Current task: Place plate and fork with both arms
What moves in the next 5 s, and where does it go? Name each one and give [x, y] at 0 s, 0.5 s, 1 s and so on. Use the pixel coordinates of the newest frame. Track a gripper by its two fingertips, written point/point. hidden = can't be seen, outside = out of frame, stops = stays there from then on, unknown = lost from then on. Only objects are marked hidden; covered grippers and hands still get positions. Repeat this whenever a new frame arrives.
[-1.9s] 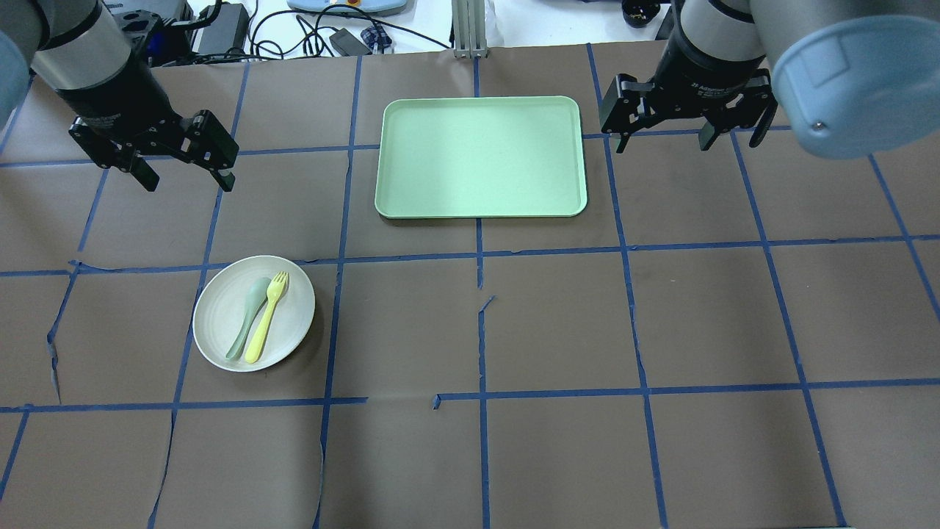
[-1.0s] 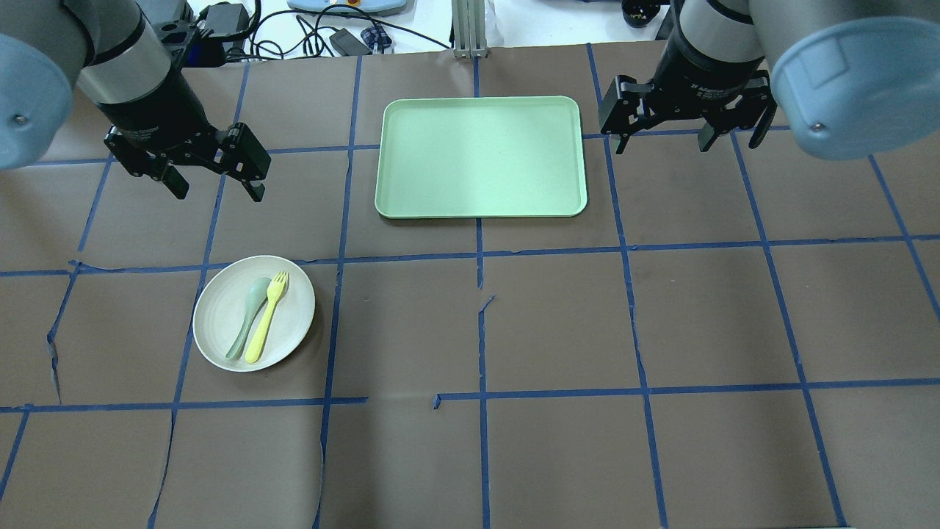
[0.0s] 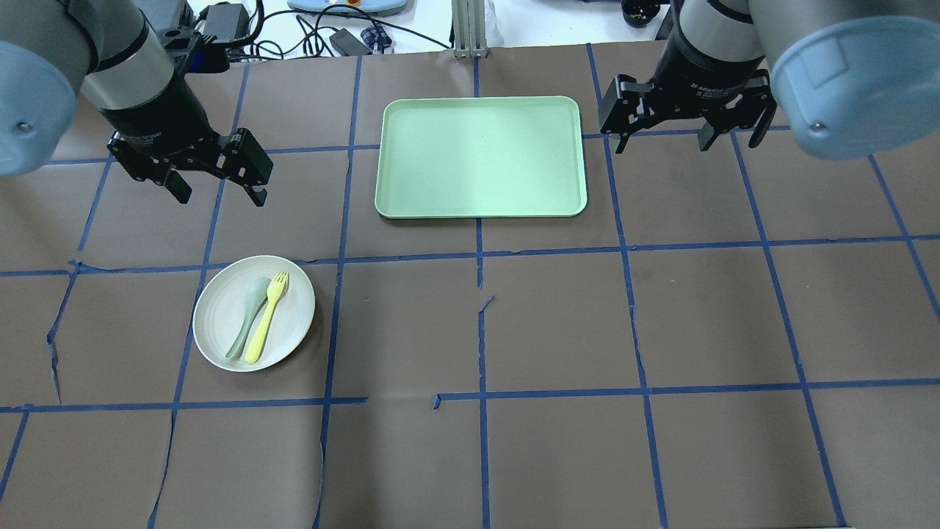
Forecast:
robot's left gripper: [191, 199]/[261, 201] [192, 198]/[261, 200] [192, 189]/[260, 191] [172, 195]/[239, 192] [101, 236]/[161, 232] [130, 292]/[171, 292] [167, 316]/[186, 316] [173, 325]/[202, 324] [186, 329]/[209, 327] [200, 330]/[210, 329] [199, 324]/[201, 323]

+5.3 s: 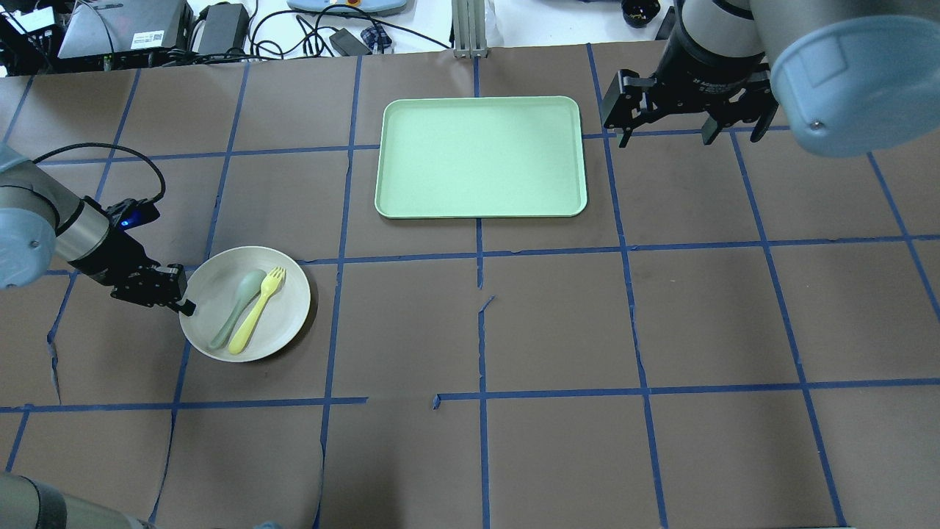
white round plate: [245, 304] [233, 261] [263, 210] [332, 154] [402, 135] [433, 142] [458, 148] stops
yellow plastic fork: [257, 310] [246, 268] [276, 218] [344, 161] [412, 144] [443, 150] [467, 155] stops
pale green spoon: [237, 309] [226, 267] [256, 217] [325, 161] [397, 144] [428, 151] [452, 157] stops
robot's left gripper: [189, 311]/[192, 311] [170, 279]/[172, 278] [206, 225]/[208, 224] [276, 166]/[278, 166] [356, 150]/[359, 149] [396, 156]/[398, 155] [409, 169]/[411, 168] [411, 169]/[420, 163] [356, 159]/[400, 138] [272, 146]/[328, 136] [198, 145]/[262, 143]
robot's right gripper: [624, 139]/[702, 138] [625, 139]/[702, 138] [625, 140]/[703, 139] [625, 140]/[702, 139] [625, 140]/[703, 139] [625, 141]/[703, 139] [625, 142]/[703, 140] [625, 142]/[703, 140] [625, 141]/[702, 139] [618, 143]/[695, 141] [572, 107]/[642, 105]

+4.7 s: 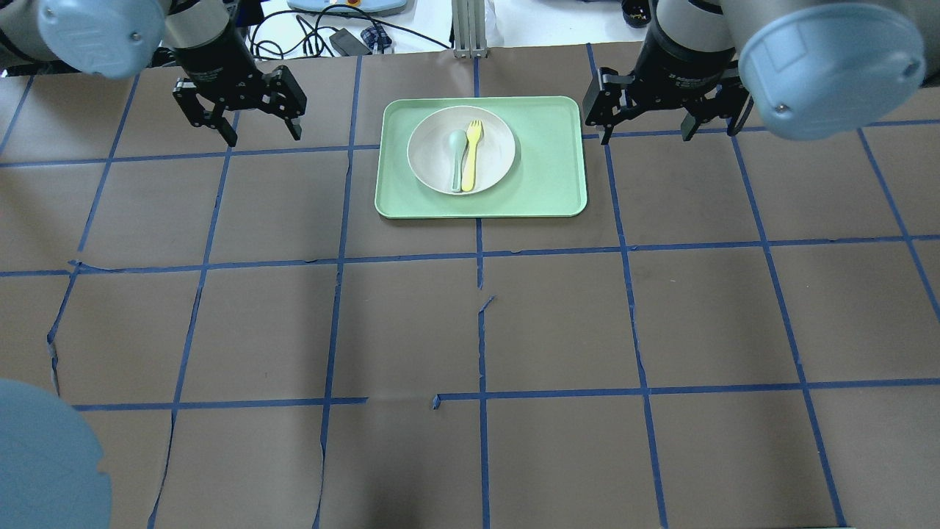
robot's left gripper: [239, 144]/[298, 137] [173, 153]/[241, 152] [164, 178]/[234, 179] [172, 192]/[240, 193] [173, 193]/[240, 194] [172, 192]/[240, 192] [164, 194]/[234, 196] [170, 208]/[239, 209] [181, 213]/[247, 213] stops
robot's right gripper: [606, 135]/[681, 133] [528, 101]/[590, 100] [490, 133]/[539, 137] [474, 146]/[508, 148] [467, 154]/[494, 156] [462, 160]/[485, 161] [463, 163]/[485, 164] [464, 164]/[485, 165] [466, 166]/[487, 168] stops

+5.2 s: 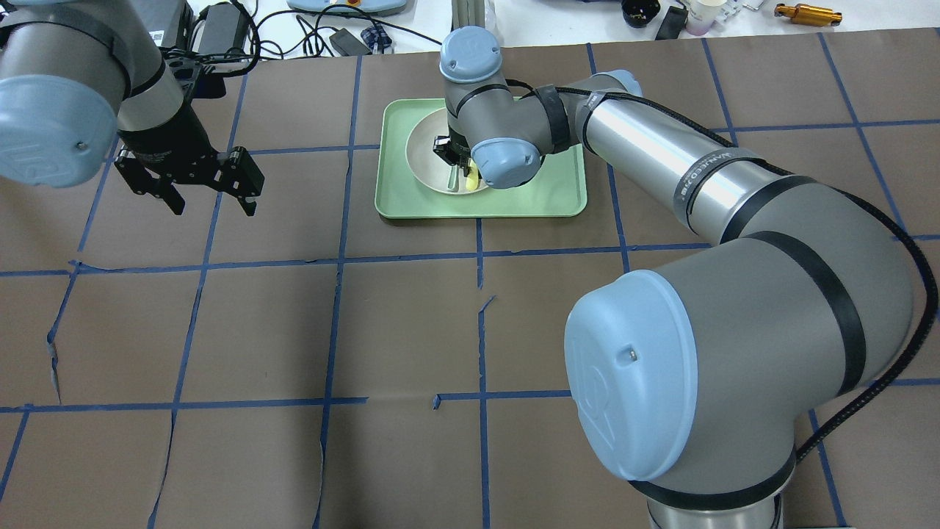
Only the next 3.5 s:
yellow plastic fork: [473, 156] [479, 149] [511, 130] [518, 140] [525, 152] [532, 162] stops
robot's right gripper: [470, 170]/[482, 171] [472, 162]/[483, 163] [507, 143]/[519, 144] [528, 169]/[540, 169] [531, 174]/[549, 173] [536, 171]/[580, 167] [562, 142]/[621, 134] [601, 129]/[674, 116]

